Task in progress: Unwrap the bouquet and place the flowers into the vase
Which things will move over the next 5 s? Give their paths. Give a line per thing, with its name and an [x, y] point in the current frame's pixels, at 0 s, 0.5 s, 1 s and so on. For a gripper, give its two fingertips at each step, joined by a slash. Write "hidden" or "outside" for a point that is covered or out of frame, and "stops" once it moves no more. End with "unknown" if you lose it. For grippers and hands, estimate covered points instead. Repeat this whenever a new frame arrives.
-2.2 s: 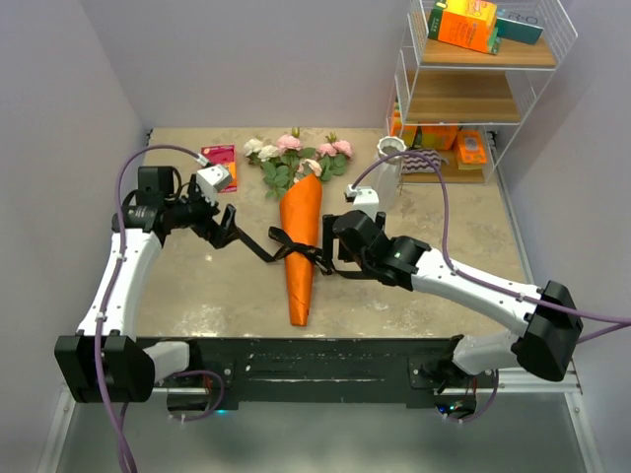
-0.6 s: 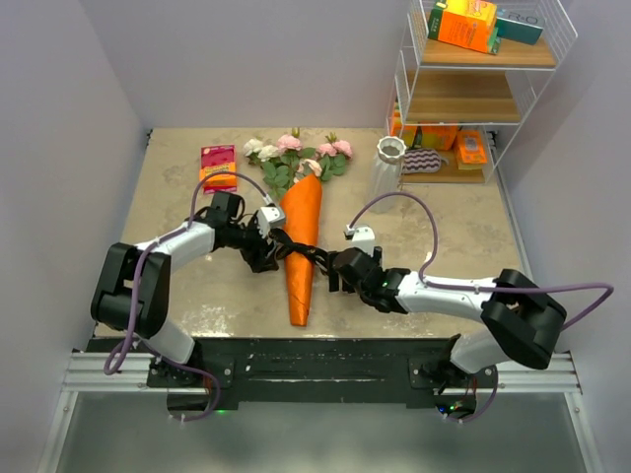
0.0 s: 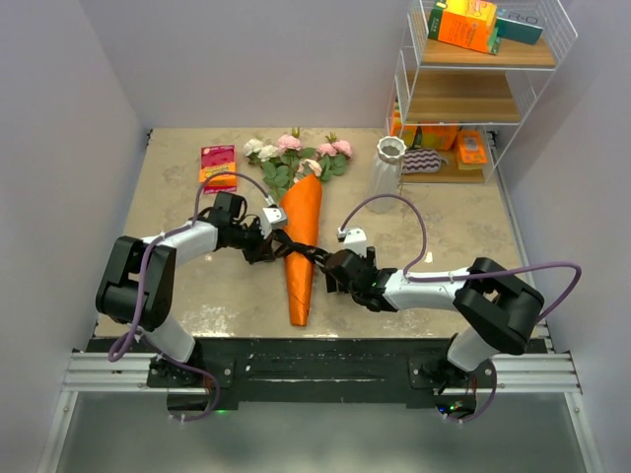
robot's left gripper: [274, 257]/[274, 257] [271, 238]/[271, 238] [261, 228]/[261, 228] [256, 218]/[256, 218] [205, 212]/[205, 212] [179, 213]/[204, 228] [272, 189]/[279, 207] [287, 185]/[293, 201] [290, 200]/[291, 202] [291, 186]/[291, 186] [292, 171]/[301, 188]
robot's right gripper: [332, 276]/[359, 271] [329, 270]/[353, 264] [324, 266]/[345, 260] [344, 263]/[344, 263] [403, 224]/[403, 224] [422, 221]/[456, 235] [412, 206]/[447, 217] [396, 206]/[429, 211] [393, 206]/[422, 209] stops

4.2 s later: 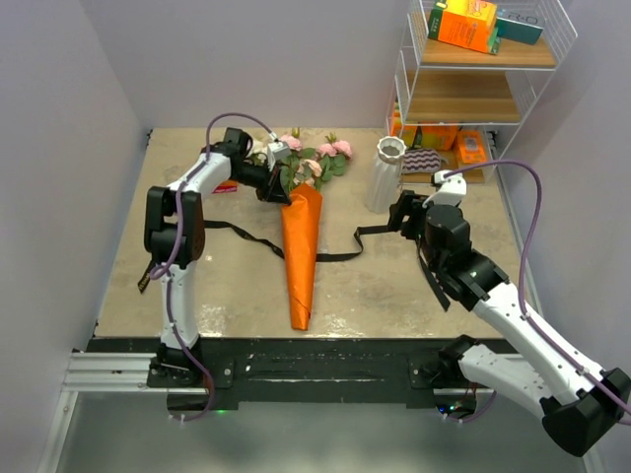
orange wrapping paper: [301, 248] [299, 239] [297, 229] [298, 226] [299, 225] [298, 225] [298, 225] [293, 227] [289, 229] [290, 225] [284, 227]
robot's left gripper: [292, 202]/[292, 202] [292, 165]/[293, 167] [286, 181]/[298, 198] [267, 178]/[281, 195] [265, 201]/[273, 216] [252, 191]/[261, 206] [259, 192]/[264, 208] [265, 200]/[265, 200] [288, 175]/[288, 182] [279, 164]/[286, 185] [253, 187]/[261, 202]
robot's right gripper: [392, 206]/[421, 208] [391, 208]/[419, 211] [389, 211]/[422, 214] [388, 216]/[421, 218] [386, 217]/[416, 219] [382, 219]/[411, 219] [378, 220]/[406, 220] [377, 217]/[405, 217] [378, 215]/[406, 216] stops

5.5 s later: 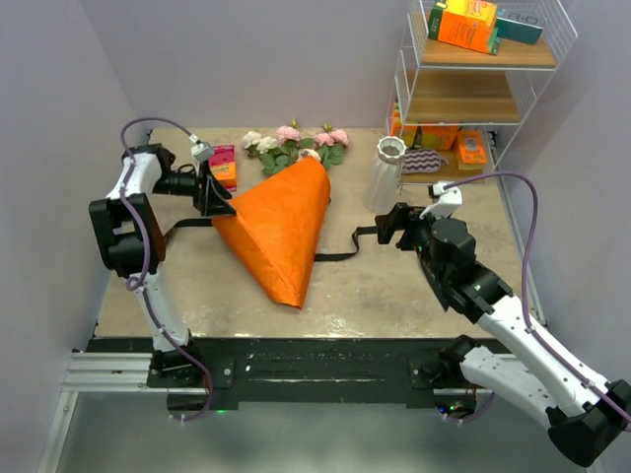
orange wrapping paper: [280, 230] [281, 229] [281, 229] [290, 232] [293, 240] [292, 240] [292, 240] [293, 241] [299, 245] [305, 249] [316, 254]
robot's left gripper: [232, 196]/[236, 211] [227, 205]/[232, 222] [229, 217]/[230, 221] [262, 195]/[262, 196] [330, 192]/[329, 198] [258, 177]/[264, 197] [241, 218]/[244, 233] [236, 235]/[237, 246] [229, 230]/[229, 230] [273, 215]/[273, 215] [327, 225]/[327, 225]
robot's right gripper: [377, 217]/[409, 217] [377, 217]/[408, 217] [379, 216]/[408, 217] [379, 216]/[408, 216] [390, 217]/[421, 218] [392, 215]/[425, 217] [388, 215]/[420, 215] [385, 214]/[416, 215] [386, 214]/[416, 214] [388, 213]/[418, 214] [402, 208]/[435, 210]

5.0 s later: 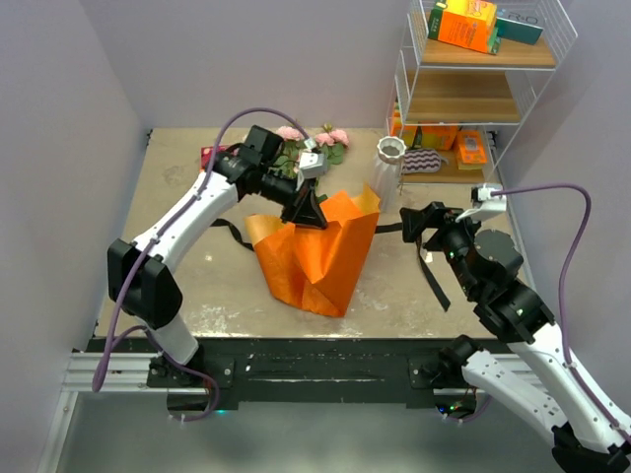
orange wrapping paper: [315, 253] [329, 261] [334, 260] [344, 260] [350, 263] [351, 264] [349, 257] [359, 258] [347, 266] [340, 267] [340, 269]
robot's left gripper: [327, 225]/[327, 225] [374, 240]/[371, 262] [394, 233]/[388, 256] [372, 194]/[370, 217] [314, 208]/[326, 226] [303, 214]/[315, 230] [308, 227]/[308, 227] [336, 213]/[336, 213] [303, 249]/[304, 253] [279, 280]/[277, 290] [268, 263]/[264, 292]
robot's right gripper: [402, 208]/[435, 210] [419, 202]/[455, 206] [420, 203]/[457, 207] [431, 203]/[468, 207] [430, 199]/[468, 202] [426, 200]/[463, 201] [424, 200]/[459, 200] [415, 203]/[449, 203] [416, 206]/[450, 205] [390, 205]/[423, 204] [338, 230]/[367, 224]

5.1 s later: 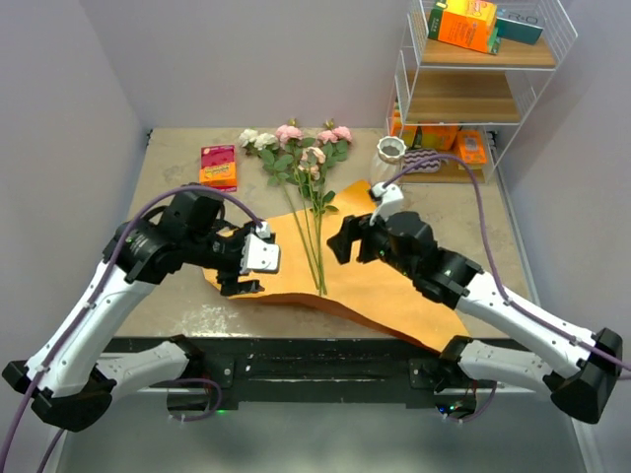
orange wrapping paper: [340, 269] [327, 279] [323, 300] [323, 306] stops
pink rose stem with large blooms: [300, 184] [300, 184] [300, 184] [300, 184] [300, 184] [300, 184] [300, 184] [300, 184] [299, 185] [297, 182] [297, 126]
robot's left gripper: [268, 250]/[265, 287] [256, 160]/[280, 190] [252, 203]/[276, 223] [247, 227]/[269, 246] [238, 228]/[257, 240] [225, 232]/[244, 241] [222, 225]/[242, 236] [222, 226]/[242, 237] [221, 227]/[242, 238] [220, 226]/[240, 237] [216, 222]/[236, 233]
robot's right gripper: [328, 241]/[357, 232] [313, 282]/[341, 267] [358, 193]/[394, 192] [362, 173]/[390, 173] [320, 222]/[333, 218] [297, 211]/[309, 207] [295, 210]/[305, 207] [297, 206]/[308, 202] [300, 207]/[309, 204] [304, 205]/[304, 205] [299, 146]/[299, 146]

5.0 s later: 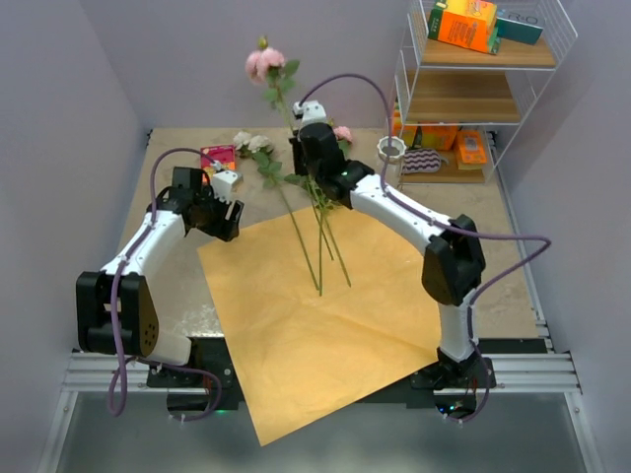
pink rose stem with large blooms: [292, 130] [374, 55] [385, 54] [396, 54] [404, 57] [397, 70] [386, 76] [373, 80] [369, 84] stops
robot's left gripper: [216, 223]/[237, 233] [214, 221]/[234, 231] [215, 218]/[235, 228] [210, 217]/[230, 227] [208, 219]/[228, 229] [210, 217]/[229, 227] [210, 217]/[230, 226] [209, 215]/[229, 225] [209, 215]/[229, 225] [209, 215]/[229, 225] [204, 207]/[225, 216]
robot's right gripper: [299, 154]/[299, 153] [372, 46]/[373, 46] [416, 37]/[416, 38] [404, 59]/[404, 60] [399, 91]/[413, 93] [382, 113]/[422, 119] [316, 164]/[346, 156] [292, 192]/[314, 180] [272, 209]/[292, 198] [275, 204]/[284, 200] [277, 190]/[278, 190]

